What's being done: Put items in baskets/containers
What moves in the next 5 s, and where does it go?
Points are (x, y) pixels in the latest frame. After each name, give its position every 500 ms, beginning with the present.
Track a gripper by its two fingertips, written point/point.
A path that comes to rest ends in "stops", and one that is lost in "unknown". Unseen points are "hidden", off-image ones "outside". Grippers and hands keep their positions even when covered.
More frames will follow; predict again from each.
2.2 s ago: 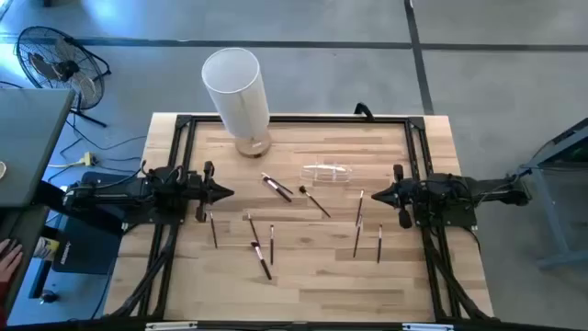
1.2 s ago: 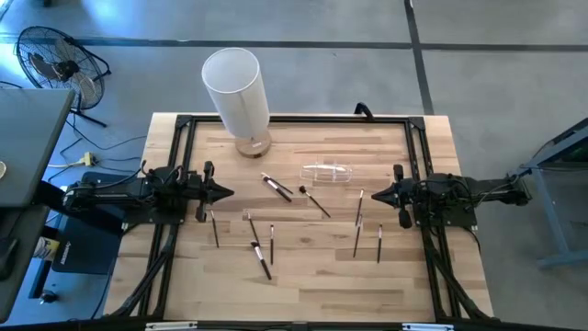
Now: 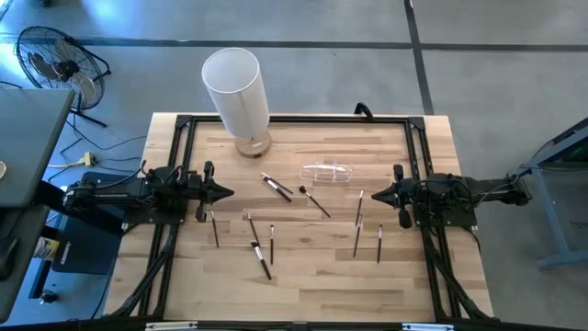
robot's right gripper: (372, 198)/(372, 197) (372, 197)/(372, 197) (372, 196)/(372, 196) (374, 188)/(374, 188) (361, 169)/(361, 169) (372, 185)/(372, 185) (379, 216)/(379, 216) (383, 222)/(383, 222) (380, 223)/(387, 224) (380, 226)/(385, 226) (372, 217)/(372, 217)

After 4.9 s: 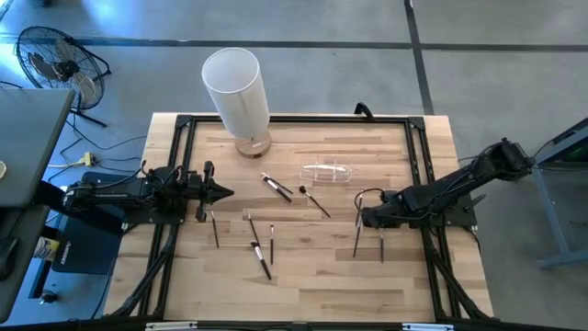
thin black makeup brush: (382, 244) (358, 211) (336, 149) (335, 153) (343, 160) (343, 165) stops
robot's right gripper: (379, 222)/(379, 222) (347, 177)/(347, 177) (335, 136)/(335, 136) (336, 144)/(336, 144) (342, 149)/(342, 149) (340, 158)/(340, 156) (345, 146)/(348, 142) (364, 159)/(368, 156) (366, 185)/(372, 184) (362, 193)/(367, 193) (362, 188)/(366, 188)

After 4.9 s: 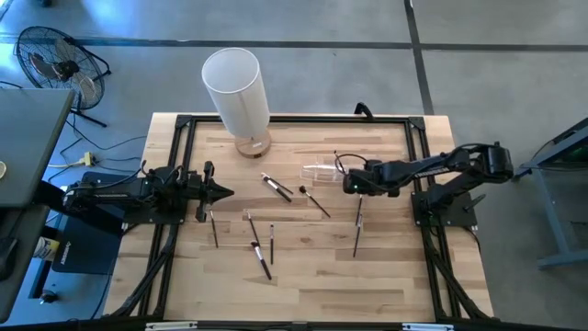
thin black makeup brush: (359, 208) (360, 208) (361, 208) (346, 169) (344, 153) (338, 154) (340, 163) stops
robot's left gripper: (234, 194)/(234, 194) (234, 194)/(234, 194) (234, 194)/(234, 194) (234, 194)/(234, 194) (234, 194)/(234, 194) (234, 194)/(234, 194) (234, 194)/(234, 194) (234, 194)/(234, 194) (233, 191)/(233, 191) (237, 182)/(237, 182) (216, 214)/(217, 214)
robot's right gripper: (361, 188)/(366, 188) (364, 189)/(365, 189) (361, 184)/(361, 184) (345, 155)/(345, 155) (339, 139)/(339, 139) (334, 143)/(335, 143) (332, 147)/(337, 142) (342, 186)/(342, 186) (371, 216)/(371, 216) (371, 207)/(371, 207) (364, 207)/(364, 207)

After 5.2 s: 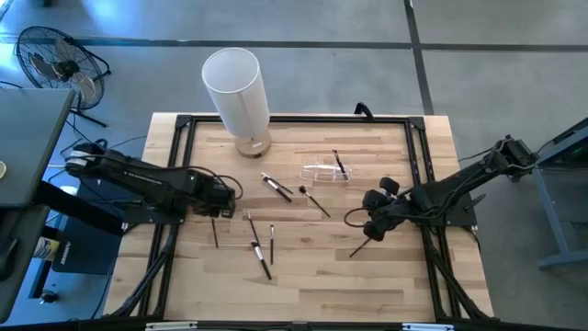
thin black makeup brush: (214, 229) (215, 229) (217, 228) (218, 228) (217, 228) (224, 222) (248, 197) (279, 168) (306, 157) (310, 161) (312, 162)
robot's left gripper: (212, 213)/(216, 214) (207, 211)/(213, 212) (207, 210)/(213, 210) (207, 208)/(212, 208) (211, 206)/(211, 206) (228, 199)/(228, 199) (248, 174)/(248, 174) (293, 153)/(293, 153) (311, 142)/(311, 142) (313, 149)/(313, 149) (314, 144)/(317, 152)
robot's right gripper: (363, 207)/(363, 207) (363, 207)/(363, 207) (361, 208)/(361, 207) (361, 207)/(361, 207) (361, 207)/(361, 207) (360, 208)/(361, 207) (360, 207)/(360, 207) (354, 205)/(355, 205) (353, 199)/(353, 199) (353, 193)/(353, 192) (353, 194)/(353, 194)

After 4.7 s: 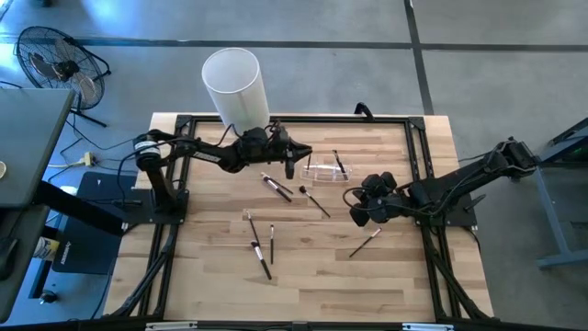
thick black makeup brush: (277, 189) (277, 189) (277, 189) (277, 189) (277, 189) (278, 189) (276, 191) (273, 197) (271, 201) (296, 177) (302, 156)
robot's left gripper: (312, 148)/(313, 151) (311, 138)/(315, 147) (271, 148)/(280, 150) (261, 170)/(270, 167) (260, 182)/(268, 179) (260, 182)/(268, 179) (262, 180)/(263, 179) (262, 183)/(263, 183) (270, 179)/(270, 179) (296, 144)/(296, 144) (308, 130)/(308, 130)
robot's right gripper: (353, 192)/(353, 192) (353, 197)/(353, 197) (353, 198)/(353, 198) (353, 201)/(353, 201) (353, 203)/(353, 203) (353, 205)/(354, 205) (353, 205)/(353, 205) (352, 205)/(352, 205) (352, 205)/(352, 205) (351, 202)/(351, 202) (351, 197)/(351, 196)

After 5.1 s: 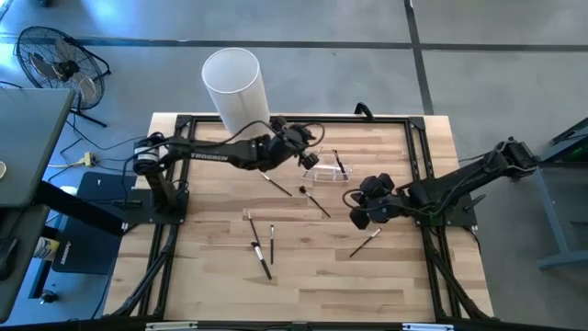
thick black makeup brush: (302, 153) (307, 153) (305, 172) (298, 201) (291, 216) (291, 216) (292, 216) (292, 216) (292, 218) (288, 229) (292, 211)
robot's left gripper: (310, 131)/(310, 131) (315, 133)/(315, 133) (317, 137)/(318, 138) (317, 133)/(319, 137) (301, 134)/(303, 138) (283, 166)/(286, 168) (290, 187)/(293, 188) (289, 194)/(295, 196) (290, 200)/(297, 202) (293, 209)/(293, 210) (304, 178)/(304, 178)

